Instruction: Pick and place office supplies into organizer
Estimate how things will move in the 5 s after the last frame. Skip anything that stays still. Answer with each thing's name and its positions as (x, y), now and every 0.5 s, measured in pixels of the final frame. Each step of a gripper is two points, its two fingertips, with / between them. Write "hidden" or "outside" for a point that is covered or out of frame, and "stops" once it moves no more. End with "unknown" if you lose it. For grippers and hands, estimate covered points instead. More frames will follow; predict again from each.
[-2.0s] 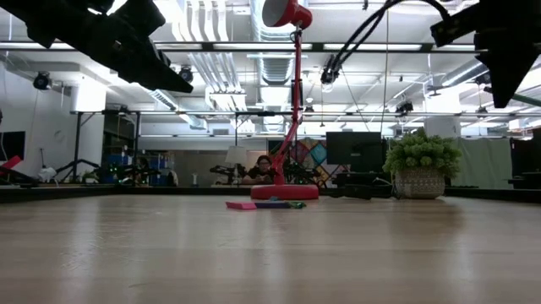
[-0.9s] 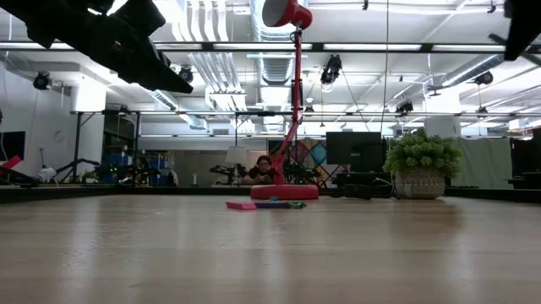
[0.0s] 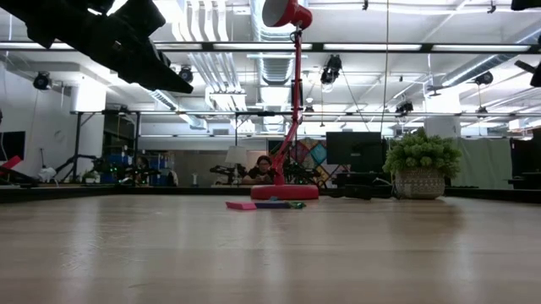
robot's left gripper: (193, 88)/(191, 87) (193, 88)/(191, 87) (193, 88)/(191, 87) (192, 89)/(191, 88) (192, 89)/(191, 88) (192, 89)/(191, 88) (194, 85)/(193, 84) (195, 84)/(194, 83) (198, 79)/(197, 78) (231, 79)/(230, 79) (251, 134)/(246, 140)
robot's right gripper: outside (536, 53)/(536, 53) (522, 58)/(522, 59) (532, 84)/(532, 84) outside/(539, 88) (499, 36)/(496, 48) outside outside outside outside outside

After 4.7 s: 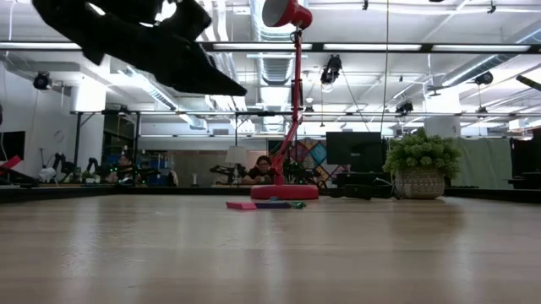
pink sticky note pad: (241, 205) (241, 205) (241, 205) (241, 205) (241, 205) (238, 206) (241, 205) (254, 194) (326, 137) (381, 75) (421, 205)
robot's left gripper: (247, 92)/(247, 92) (236, 165)/(223, 172) (256, 183)/(237, 193) (256, 204)/(235, 214) (245, 226)/(226, 231) (237, 229)/(232, 231) (239, 219)/(237, 220) (253, 198)/(251, 198) (324, 144)/(322, 145) (382, 78)/(382, 78) (393, 31)/(393, 31)

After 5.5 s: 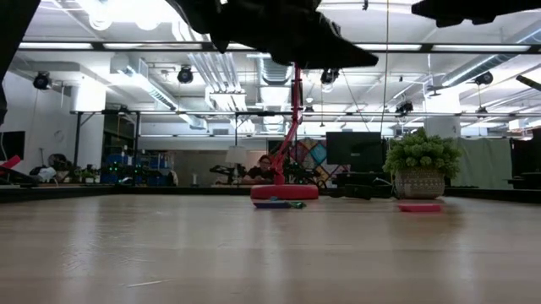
pink sticky note pad: (420, 208) (420, 208) (420, 208) (420, 208) (420, 208) (419, 208) (419, 207) (437, 206) (454, 180) (497, 135) hidden
robot's left gripper: (382, 59)/(382, 59) (300, 112)/(299, 112) (252, 90)/(251, 90) (235, 90)/(234, 90) (233, 97)/(233, 97) (233, 99)/(233, 99) (231, 103)/(231, 103) stops
robot's right gripper: (416, 7)/(411, 9) (409, 57)/(391, 59) (421, 125)/(397, 125) (425, 183)/(400, 182) (424, 218)/(399, 213) (419, 218)/(407, 215) (418, 213)/(414, 213) (435, 208)/(431, 208) (442, 182)/(439, 183) (510, 126)/(505, 129) outside

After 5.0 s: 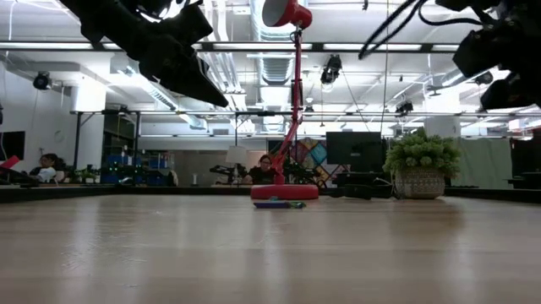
robot's left gripper: (230, 104)/(230, 104) (230, 104)/(230, 104) (230, 104)/(230, 104) (230, 104)/(230, 104) (230, 104)/(230, 104) (230, 104)/(230, 104) (230, 105)/(229, 105) (226, 112)/(225, 112) (221, 121)/(220, 121) stops
robot's right gripper: outside outside outside outside outside outside outside outside outside outside (526, 151)/(525, 152)

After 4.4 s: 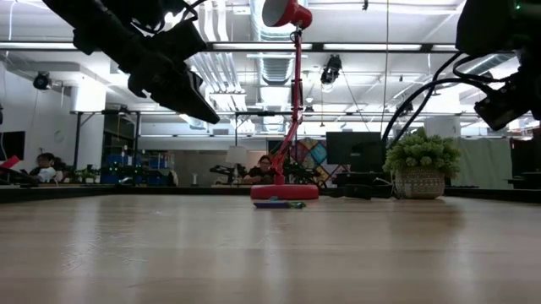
black binder clip: (297, 205) (297, 205) (297, 205) (297, 205) (297, 205) (297, 205) (297, 205) (297, 205) (305, 203) (347, 193) (422, 173)
robot's left gripper: (221, 121)/(220, 121) (223, 119)/(222, 119) (233, 106)/(232, 106) (235, 105)/(235, 105) (232, 102)/(231, 102) (228, 107)/(228, 107) stops
robot's right gripper: outside outside (399, 95)/(397, 96) (345, 120)/(338, 125) (303, 180)/(297, 180) (296, 205)/(290, 203) (302, 210)/(297, 208) (303, 212)/(302, 211) (304, 212)/(303, 212) (333, 196)/(331, 196) (420, 161)/(417, 163)

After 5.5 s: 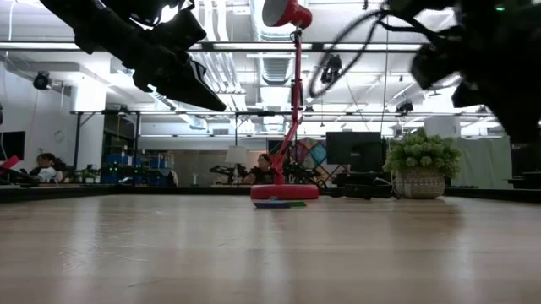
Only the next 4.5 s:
robot's right gripper: (529, 144)/(526, 145) outside outside outside (480, 141)/(474, 146) (336, 120)/(331, 123) (306, 179)/(299, 179) (295, 205)/(286, 203) (295, 208)/(291, 207) (298, 208)/(296, 208)

